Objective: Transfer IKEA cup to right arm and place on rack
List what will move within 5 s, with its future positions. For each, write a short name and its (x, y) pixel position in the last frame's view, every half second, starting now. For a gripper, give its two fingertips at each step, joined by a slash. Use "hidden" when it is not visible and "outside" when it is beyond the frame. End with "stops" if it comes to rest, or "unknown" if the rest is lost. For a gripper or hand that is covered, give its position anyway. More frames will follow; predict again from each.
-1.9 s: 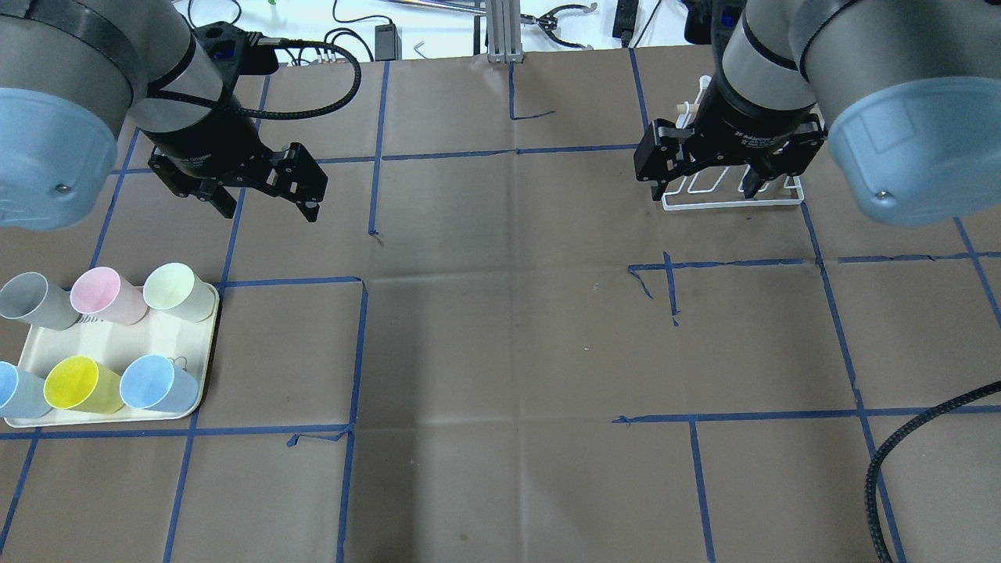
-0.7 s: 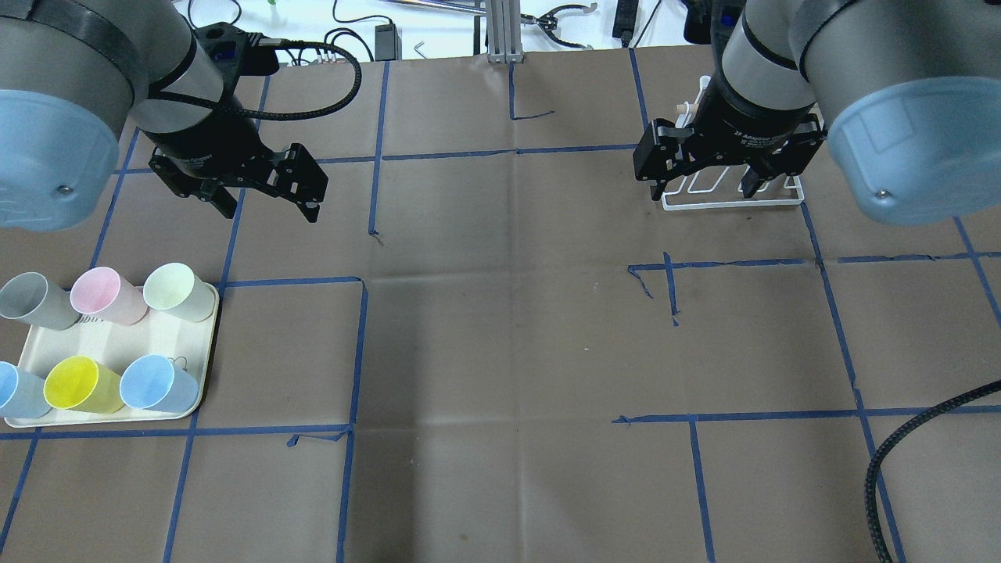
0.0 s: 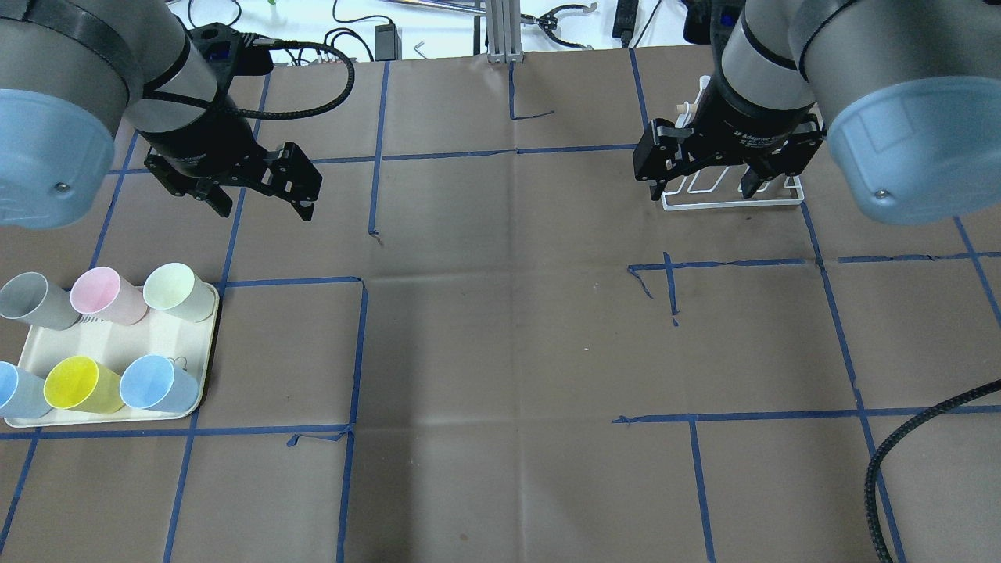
off-white plastic cup: (178, 292) (178, 292) (178, 292) (178, 292) (178, 292) (178, 292) (178, 292) (178, 292) (175, 294) (161, 282) (138, 259)
robot's left gripper: (228, 211)/(302, 214) (144, 211)/(216, 210) (101, 222)/(169, 224) (93, 243)/(159, 242) (127, 259)/(186, 258) (150, 279)/(206, 277) (160, 293)/(215, 291) (164, 294)/(212, 293) (175, 299)/(196, 299) (177, 289)/(179, 289) (145, 249)/(147, 249)
robot's right gripper: (656, 193)/(739, 192) (656, 192)/(740, 191) (656, 192)/(739, 191) (654, 194)/(737, 193) (637, 180)/(717, 188) (603, 156)/(673, 184) (565, 133)/(617, 186) (537, 123)/(566, 191) (520, 122)/(534, 198) stops

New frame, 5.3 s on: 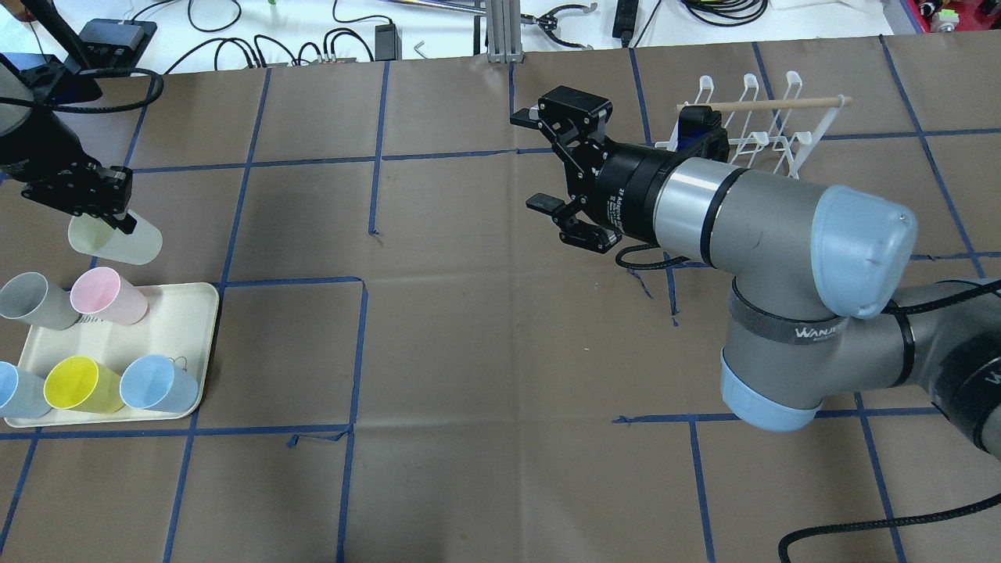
off-white plastic cup: (116, 236) (129, 201) (213, 111) (288, 75) (349, 95) (408, 123) (448, 144) (465, 149) (473, 153) stops
robot's left gripper: (128, 228)/(130, 228) (136, 197)/(137, 197) (223, 108)/(224, 108) (297, 75)/(298, 75) (356, 110)/(357, 110) (409, 147)/(411, 148) (450, 172)/(451, 173) (461, 177)/(462, 178) (473, 182)/(474, 183) stops
robot's right gripper: (517, 118)/(530, 195) (517, 116)/(530, 193) (519, 100)/(532, 176) (519, 110)/(531, 182) (540, 104)/(551, 175) (550, 102)/(560, 173) (547, 104)/(558, 175) (534, 116)/(548, 185) (512, 122)/(529, 191) (489, 118)/(506, 188) (480, 108)/(496, 177)

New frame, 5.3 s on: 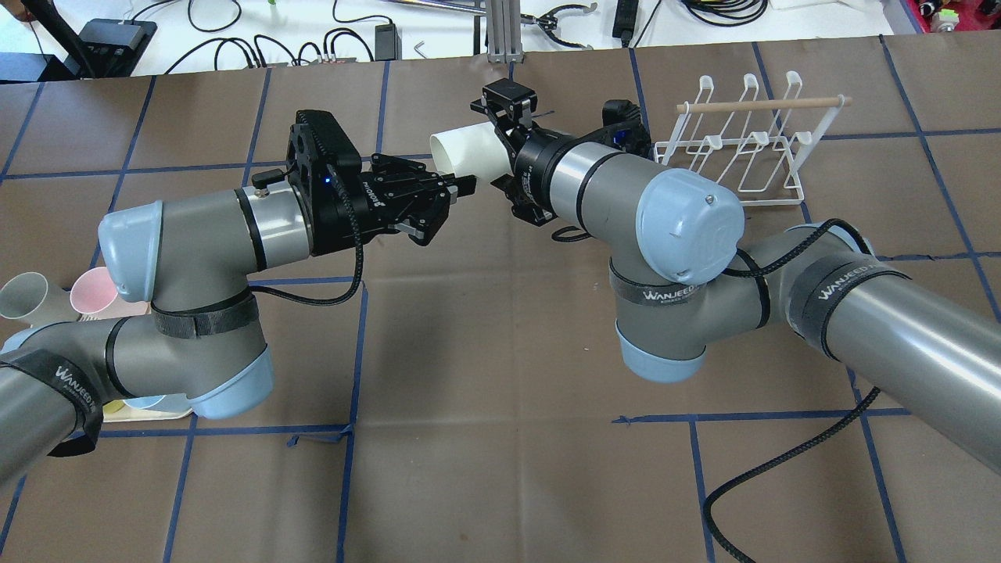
off-white plastic cup: (474, 153) (474, 153) (474, 153) (474, 152) (474, 153) (475, 146) (517, 123) (579, 93) (626, 70) (673, 47) (697, 46)
robot's left gripper: (473, 181)/(474, 183) (473, 181)/(474, 182) (473, 180)/(474, 182) (472, 178)/(473, 179) (464, 165)/(478, 181) (437, 149)/(476, 195) (366, 129)/(411, 168) (283, 138)/(340, 163) (206, 139)/(271, 148) (167, 138)/(242, 141) (204, 156)/(282, 155)
robot's right gripper: (478, 105)/(495, 173) (479, 106)/(495, 174) (477, 110)/(492, 170) (476, 116)/(487, 162) (475, 116)/(486, 162) (475, 113)/(486, 159) (512, 81)/(524, 127) (603, 38)/(629, 72) (647, 11)/(687, 26) outside outside

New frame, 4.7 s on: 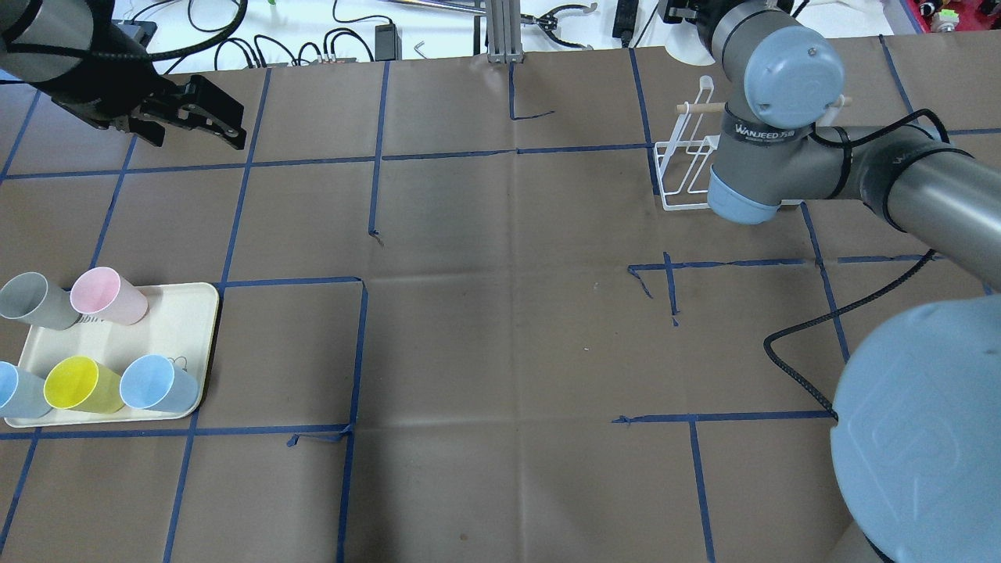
off-white plastic cup: (693, 38) (700, 52) (708, 66) (702, 82) (691, 99) (697, 99) (701, 99) (698, 99) (693, 100) hidden (696, 97)
light blue plastic cup: (158, 385) (158, 385) (158, 385) (158, 385) (158, 385) (158, 385) (158, 385) (158, 385) (158, 385) (155, 386) (141, 371)
robot's left gripper: (179, 138)/(256, 140) (213, 177)/(291, 176) (188, 233)/(265, 235) (99, 287)/(174, 289) (55, 328)/(127, 326) (97, 353)/(163, 350) (134, 378)/(197, 376) (145, 386)/(205, 384) (148, 385)/(199, 383) (166, 383)/(180, 383) (163, 372)/(164, 372)
robot's right gripper: outside (702, 7)/(742, 9) (699, 28)/(738, 30) (695, 39)/(735, 41) (678, 38)/(737, 41) (678, 30)/(737, 34) outside outside outside/(659, 11) outside/(611, 57) (558, 17)/(571, 86)

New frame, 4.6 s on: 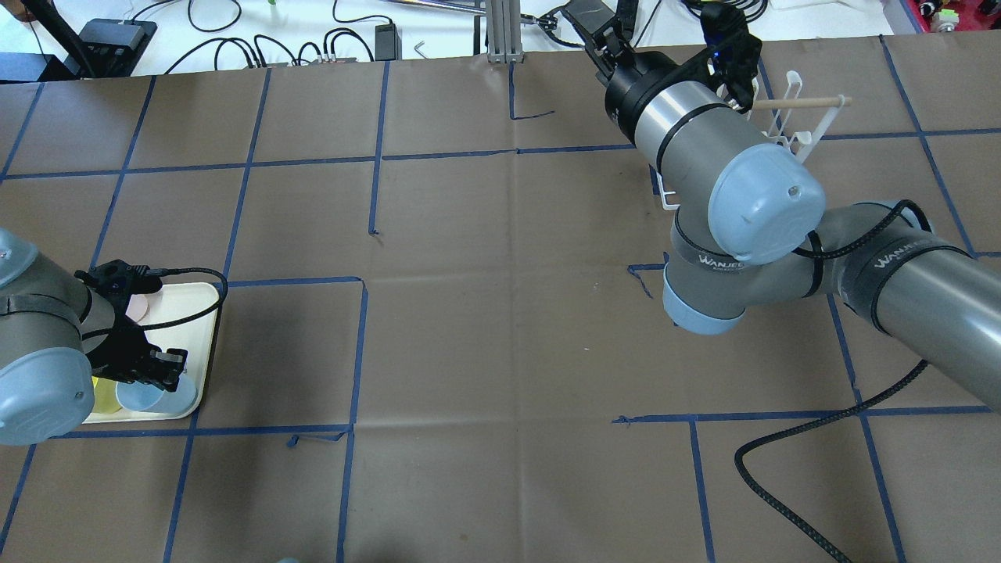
light blue plastic cup: (155, 386) (138, 369) (103, 311) (81, 243) (153, 161) (228, 72) (293, 39) (335, 59) (413, 102) (453, 120) (468, 127)
robot's left gripper: (168, 383)/(177, 383) (158, 366)/(159, 366) (99, 307)/(101, 307) (86, 237)/(88, 236) (153, 156)/(155, 156) (223, 67)/(224, 67) (289, 42)/(290, 42) (343, 90)/(343, 90) (404, 121)/(404, 122) (454, 151)/(455, 153) (458, 155)/(459, 156)
robot's right gripper: (572, 4)/(604, 64) (558, 23)/(569, 92) (560, 50)/(569, 117) (560, 50)/(569, 117) (560, 50)/(569, 117) (560, 51)/(568, 118) (560, 50)/(568, 117) (560, 50)/(569, 117) (563, 51)/(571, 118) (550, 61)/(556, 129) (541, 75)/(542, 144)

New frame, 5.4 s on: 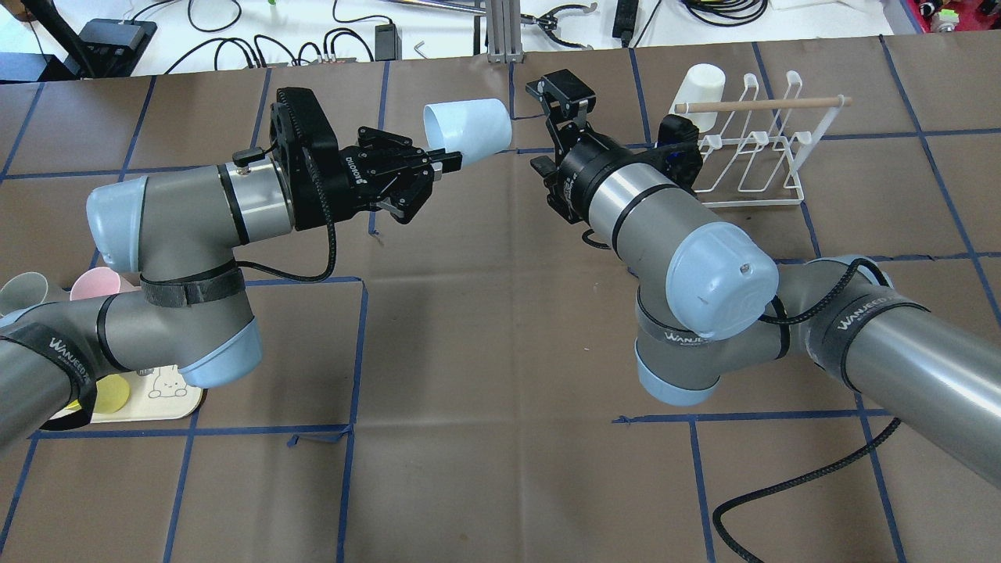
light blue plastic cup: (468, 130) (468, 130) (469, 130) (469, 130) (469, 130) (469, 130) (468, 131) (468, 124) (469, 116) (527, 80) (599, 55)
robot's left gripper: (460, 157)/(460, 159) (461, 157)/(462, 159) (462, 157)/(462, 158) (462, 157)/(462, 158) (462, 157)/(462, 158) (462, 157)/(462, 158) (461, 155)/(462, 156) (445, 139)/(469, 173) (411, 126)/(446, 171) (316, 101)/(357, 136) (255, 107)/(307, 127)
robot's right gripper: (536, 85)/(538, 154) (506, 103)/(514, 172) (495, 87)/(503, 158) (489, 88)/(497, 158) (477, 89)/(485, 158) (475, 93)/(483, 156) (472, 98)/(479, 148) (472, 97)/(479, 148) (474, 82)/(481, 133) (524, 31)/(538, 80) (591, 17)/(622, 48)

